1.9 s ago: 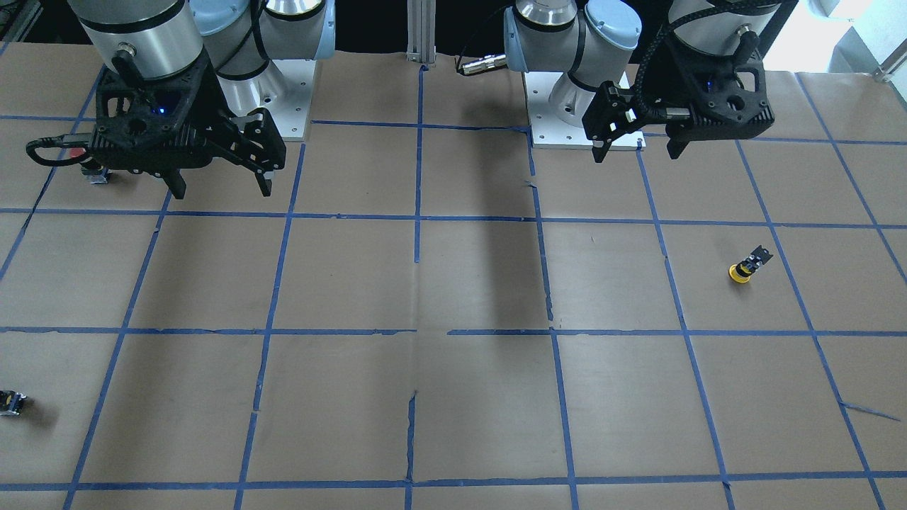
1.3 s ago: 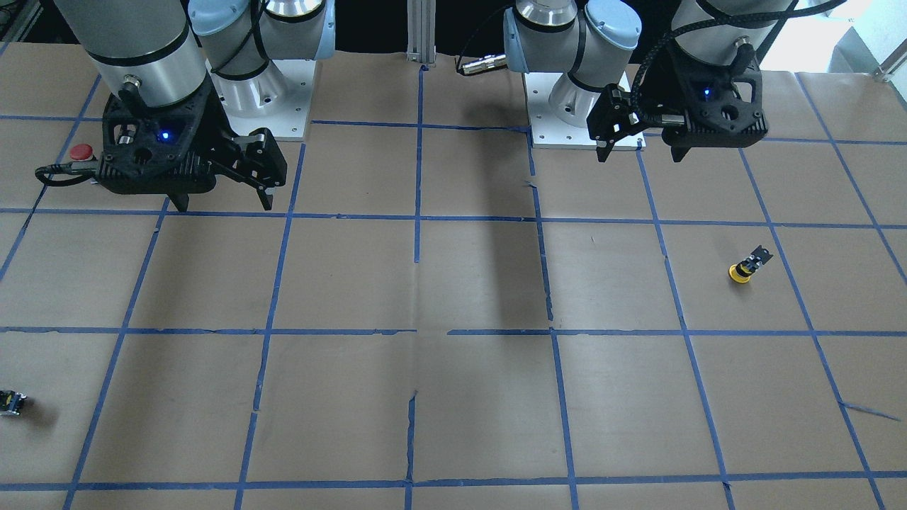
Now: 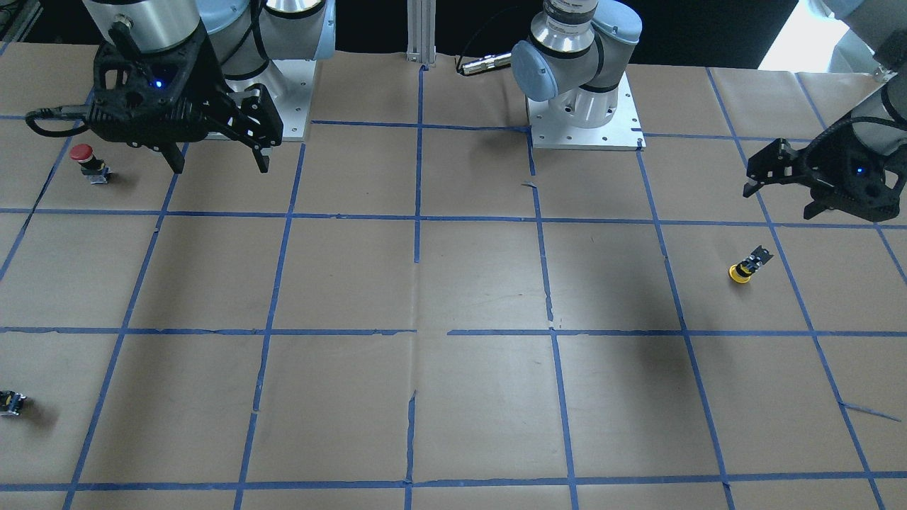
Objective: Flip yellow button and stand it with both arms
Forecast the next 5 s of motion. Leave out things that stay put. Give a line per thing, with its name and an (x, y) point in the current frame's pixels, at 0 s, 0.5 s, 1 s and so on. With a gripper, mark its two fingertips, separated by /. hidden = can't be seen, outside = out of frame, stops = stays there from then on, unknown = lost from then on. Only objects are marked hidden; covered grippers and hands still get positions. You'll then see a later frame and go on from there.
yellow push button: (750, 265) (750, 265) (750, 265) (747, 264) (714, 251) (681, 237) (640, 219) (561, 173) (482, 127) (440, 103) (429, 97)
robot's left gripper: (813, 226)/(760, 202) (794, 255)/(749, 227) (782, 276)/(741, 245) (774, 274)/(743, 250) (759, 265)/(745, 253) (702, 245)/(689, 232) (612, 188)/(604, 173) (526, 148)/(521, 128) (480, 124)/(479, 101) (452, 113)/(453, 88) (442, 105)/(443, 80)
robot's right gripper: (265, 186)/(190, 188) (264, 197)/(189, 198) (264, 206)/(189, 207) (259, 205)/(184, 206) (258, 206)/(182, 207) (262, 224)/(188, 225) (266, 229)/(191, 232) (273, 242)/(199, 247) (280, 222)/(226, 229) (342, 126)/(313, 141) (379, 80)/(357, 100)

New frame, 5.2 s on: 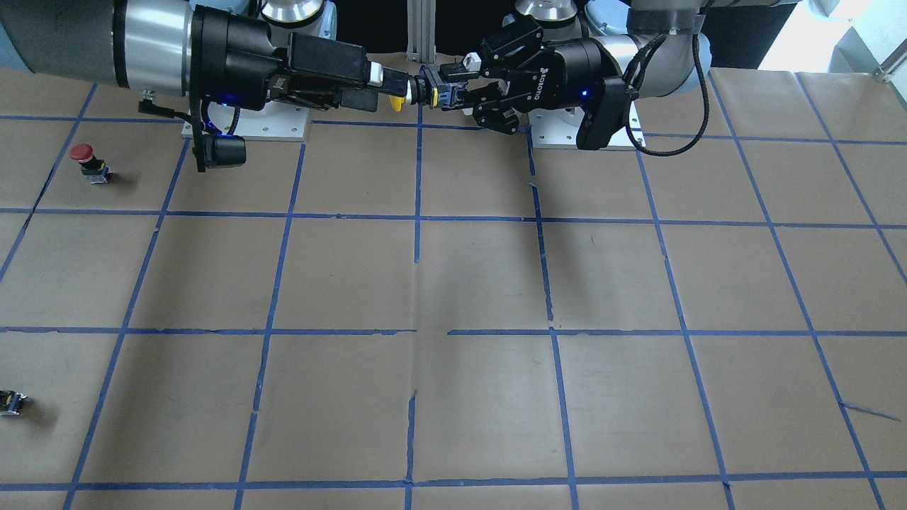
yellow push button: (424, 93) (421, 85) (419, 77) (419, 69) (416, 65) (379, 86) (277, 155) (173, 222) (80, 279) (63, 274) (49, 265)
robot's left gripper: (436, 102)/(438, 77) (432, 98)/(436, 72) (431, 84)/(435, 57) (431, 80)/(434, 53) (429, 80)/(433, 49) (445, 98)/(455, 26) (505, 120)/(508, 56) (536, 184)/(538, 142) (563, 228)/(540, 199) (594, 238)/(544, 214) (641, 226)/(579, 210)
robot's right gripper: (400, 82)/(374, 99) (406, 93)/(379, 103) (409, 71)/(385, 87) (411, 64)/(397, 75) (410, 56)/(398, 67) (387, 74)/(372, 84) (277, 150)/(257, 158) (152, 237)/(129, 246) (87, 280)/(62, 293) (68, 280)/(46, 294) (60, 265)/(38, 279)

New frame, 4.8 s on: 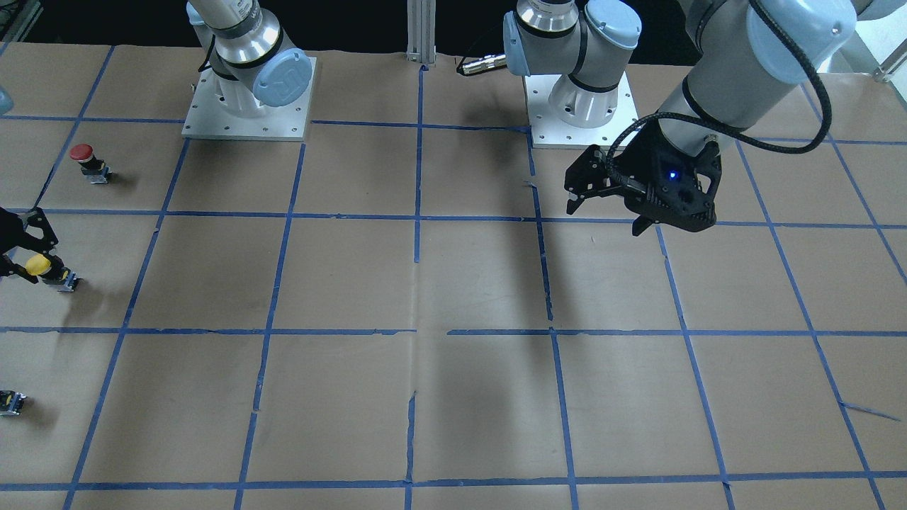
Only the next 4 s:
yellow push button: (52, 272) (45, 256) (45, 255) (48, 258) (51, 257) stops
robot's left gripper: (630, 231)/(570, 212) (646, 219)/(582, 208) (651, 215)/(585, 208) (660, 213)/(592, 207) (657, 203)/(586, 198) (663, 201)/(591, 197) (657, 200)/(585, 195) (652, 203)/(581, 197) (642, 206)/(573, 200)
robot's right gripper: (64, 271)/(42, 285) (56, 254)/(34, 268) (57, 254)/(35, 269) (58, 254)/(34, 269) (54, 238)/(3, 265) (17, 241)/outside (78, 236)/(4, 249) (243, 219)/(170, 220) (288, 211)/(215, 210)

